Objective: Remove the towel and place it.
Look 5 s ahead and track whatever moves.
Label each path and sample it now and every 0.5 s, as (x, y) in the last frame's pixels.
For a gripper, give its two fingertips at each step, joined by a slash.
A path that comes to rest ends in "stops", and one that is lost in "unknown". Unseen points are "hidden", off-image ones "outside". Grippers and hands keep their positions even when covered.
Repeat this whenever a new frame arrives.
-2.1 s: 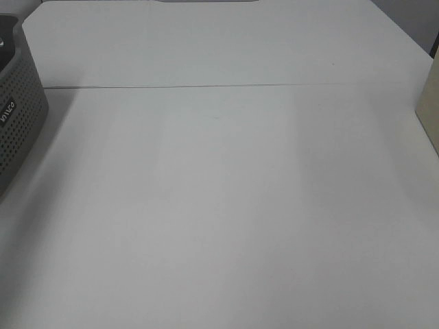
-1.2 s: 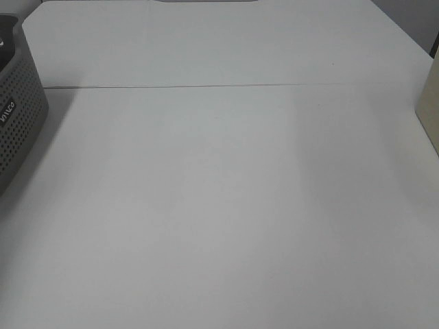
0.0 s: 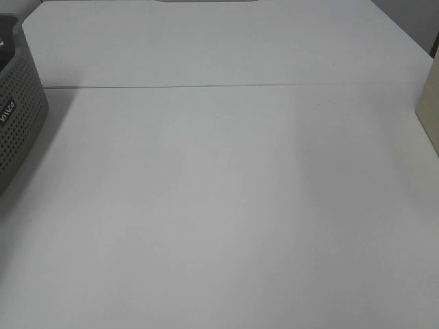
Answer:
dark grey towel: (4, 59) (4, 59) (4, 59) (4, 59) hidden hidden hidden (19, 65) (44, 63) (82, 60) (109, 59)

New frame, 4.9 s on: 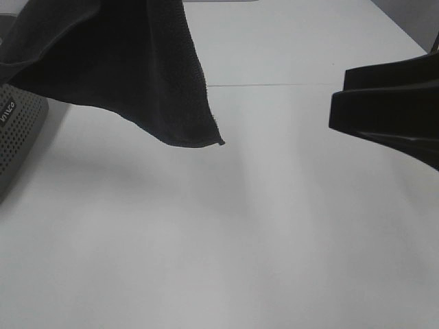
dark grey towel: (110, 58) (107, 60) (108, 62) (111, 67) (113, 71) (113, 69) (146, 45) (250, 58) (230, 58) (198, 52) (202, 47)
right gripper: (331, 111)/(345, 81) (185, 148)/(203, 128) (146, 153)/(164, 135) (144, 149)/(156, 137) (156, 127)/(158, 122) (169, 83)/(170, 77) outside outside outside outside outside

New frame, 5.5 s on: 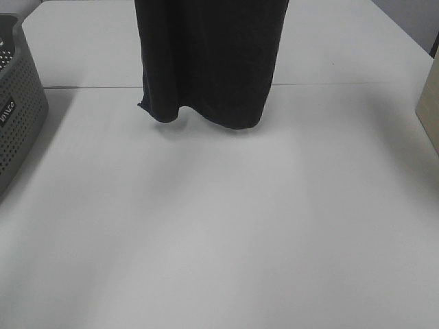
dark grey towel: (209, 41) (194, 36) (199, 36) (211, 35) (222, 34) (228, 37) (229, 41) (225, 43) (225, 48) (239, 57) (231, 79)

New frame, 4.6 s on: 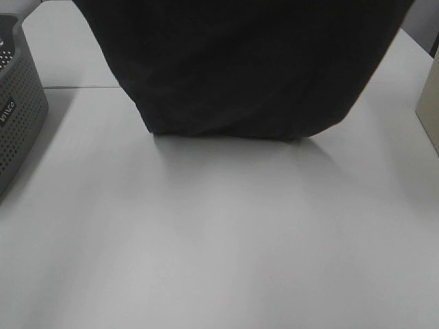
dark grey towel: (241, 58) (231, 88) (242, 168) (240, 229) (243, 233) stops
left gripper: outside (46, 80)/(51, 76) (53, 219)/(58, 215) outside outside outside outside outside outside outside (163, 242)/(188, 258)

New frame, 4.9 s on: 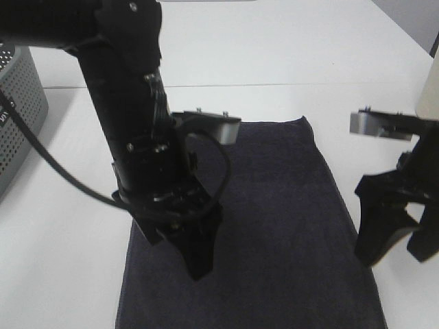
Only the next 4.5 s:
left gripper: (180, 259)/(200, 278) (118, 195)/(153, 202) (76, 145)/(121, 144) (88, 139)/(131, 135) (112, 134)/(149, 129) (125, 140)/(159, 132) (128, 138)/(161, 130) (158, 140)/(190, 134) (171, 141)/(188, 138) (171, 135)/(175, 134)
right gripper: (364, 263)/(415, 258) (360, 177)/(407, 184) (352, 113)/(395, 128) (335, 109)/(372, 121) (318, 114)/(350, 125) (307, 123)/(337, 134) (305, 124)/(335, 134) (288, 134)/(317, 137) (295, 138)/(311, 138) (302, 128)/(306, 128)

